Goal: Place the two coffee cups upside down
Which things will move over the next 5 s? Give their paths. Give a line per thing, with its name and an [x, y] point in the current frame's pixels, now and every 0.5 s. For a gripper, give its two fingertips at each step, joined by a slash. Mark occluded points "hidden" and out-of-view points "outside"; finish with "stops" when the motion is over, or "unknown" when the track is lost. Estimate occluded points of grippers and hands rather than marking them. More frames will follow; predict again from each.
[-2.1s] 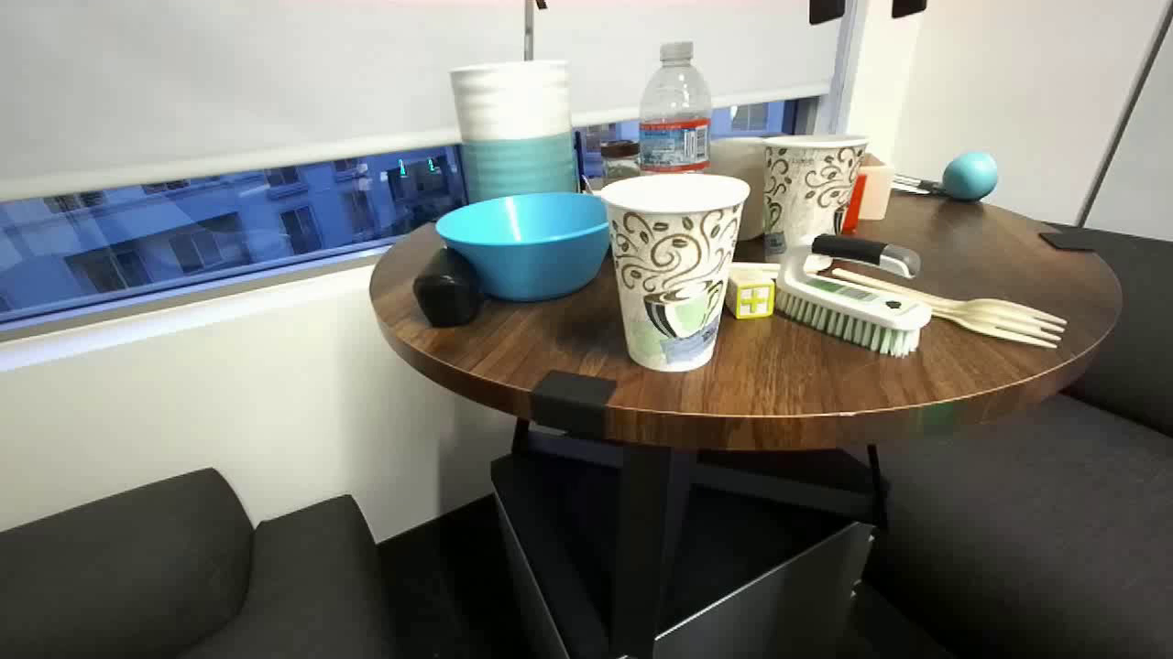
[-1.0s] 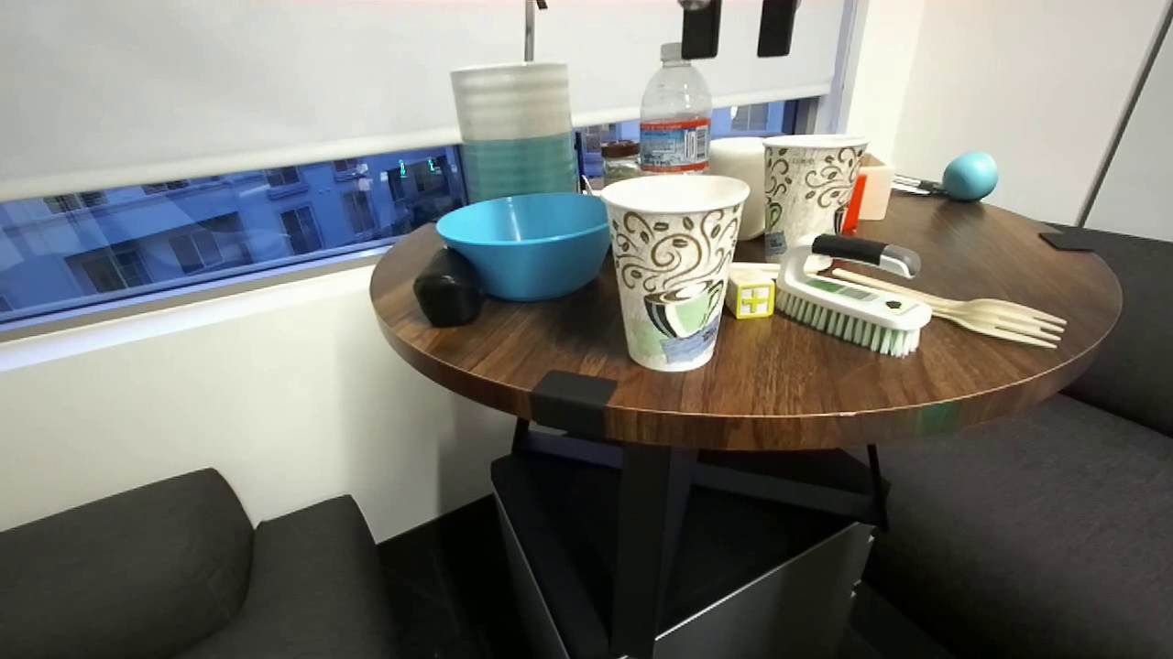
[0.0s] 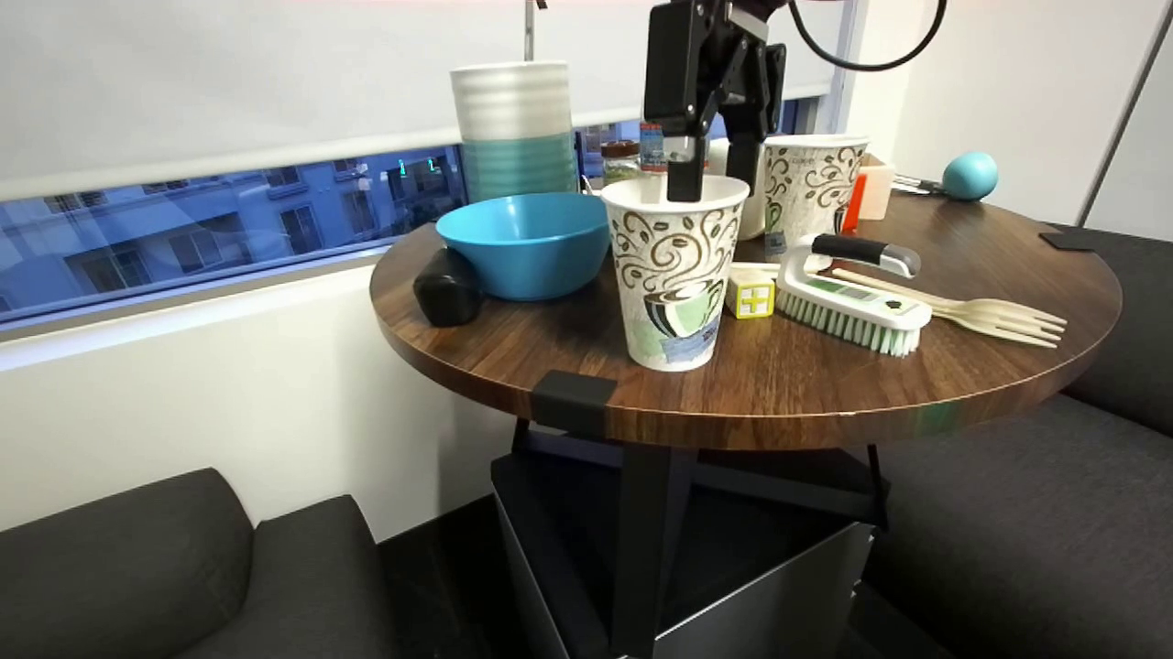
swirl-patterned paper coffee cup: [674, 267] [685, 263] [706, 245] [781, 157] [883, 29] [875, 23] [840, 48] [832, 94] [846, 141] [866, 168] [891, 184]
swirl-patterned paper coffee cup: [808, 198] [808, 198] [808, 198] [808, 198] [808, 198] [808, 198] [808, 198] [811, 199] [837, 202] [861, 202] [885, 199]
gripper: [739, 196]/[687, 203] [724, 236]/[701, 238] [730, 228]/[728, 228] [809, 143]/[808, 142] outside outside [898, 24]/[894, 24] [883, 67]/[880, 67] [891, 110]/[888, 111] [959, 143]/[912, 149] [1046, 148]/[927, 173]

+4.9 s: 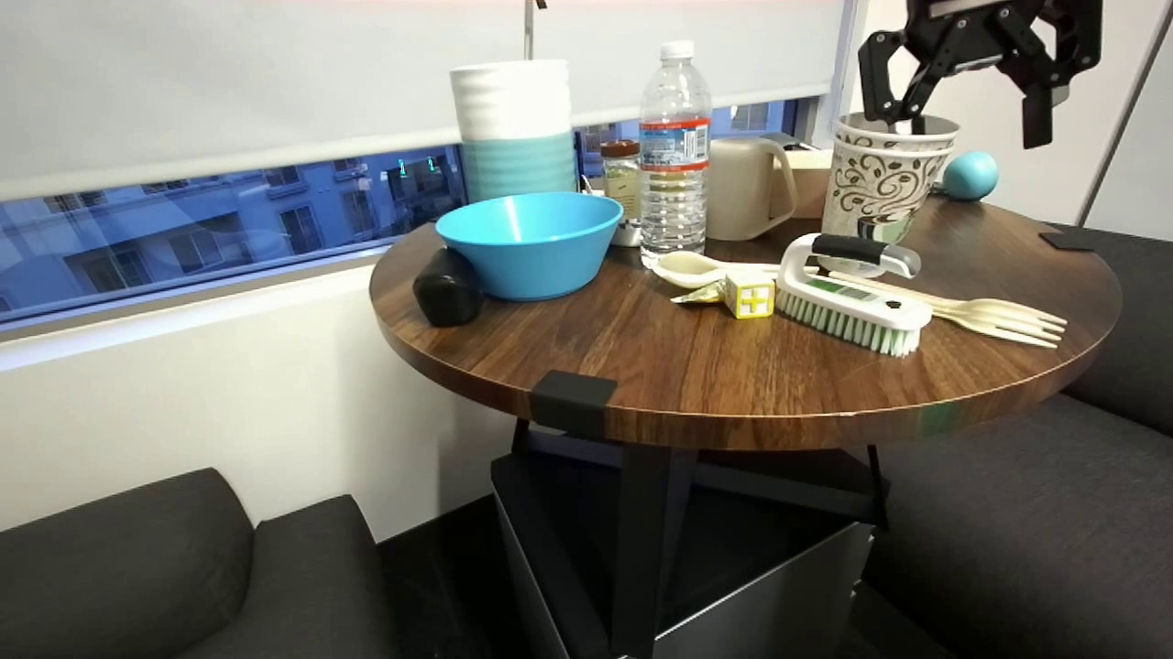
swirl-patterned paper coffee cup: [885, 185] [926, 182] [957, 190] [917, 196] [925, 186] [955, 182] [981, 194] [994, 215] [977, 212] [979, 213] [988, 215]
swirl-patterned paper coffee cup: [880, 200] [918, 195] [949, 203] [913, 207] [919, 196] [947, 191] [971, 201] [983, 218] [966, 214] [968, 215] [977, 218]
gripper: [1034, 148]/[924, 170] [1126, 151]/[977, 192] [1168, 135]/[1013, 187] [1041, 174]/[915, 198] [1081, 168]/[945, 194] outside/[1012, 172] outside/[1079, 164] outside/[1104, 112] outside/[1036, 91] [1163, 78]/[1007, 110] [1012, 150]/[905, 157]

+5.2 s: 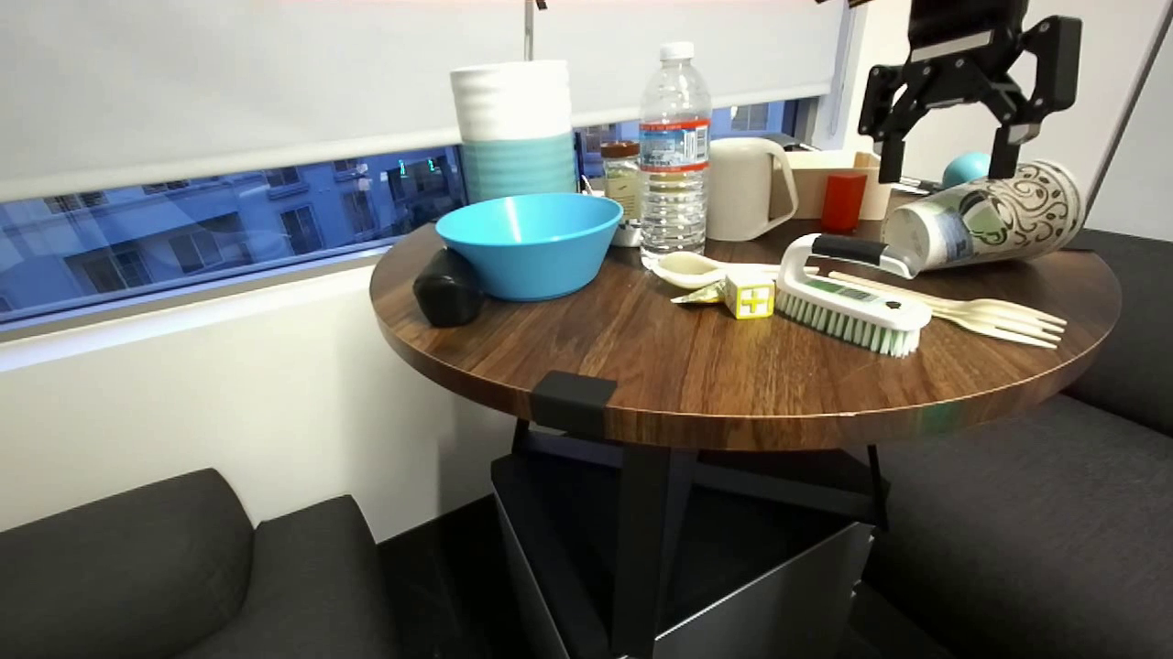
swirl-patterned paper coffee cup: [992, 216] [993, 216] [983, 211] [972, 207] [951, 200] [917, 189] [899, 185] [889, 185] [886, 189] [897, 200] [896, 200]
swirl-patterned paper coffee cup: [981, 220] [982, 220] [973, 214] [962, 209] [943, 198] [911, 184] [894, 179] [885, 178] [884, 182] [899, 192] [898, 192]
gripper: [996, 181]/[894, 184] [996, 224]/[900, 223] [1003, 234]/[911, 230] [962, 234]/[902, 228] [937, 208]/[885, 198] [909, 184]/[860, 173] [884, 176]/[838, 165] [885, 174]/[840, 161] [894, 174]/[845, 161] [918, 179]/[855, 157] [950, 124]/[883, 100]

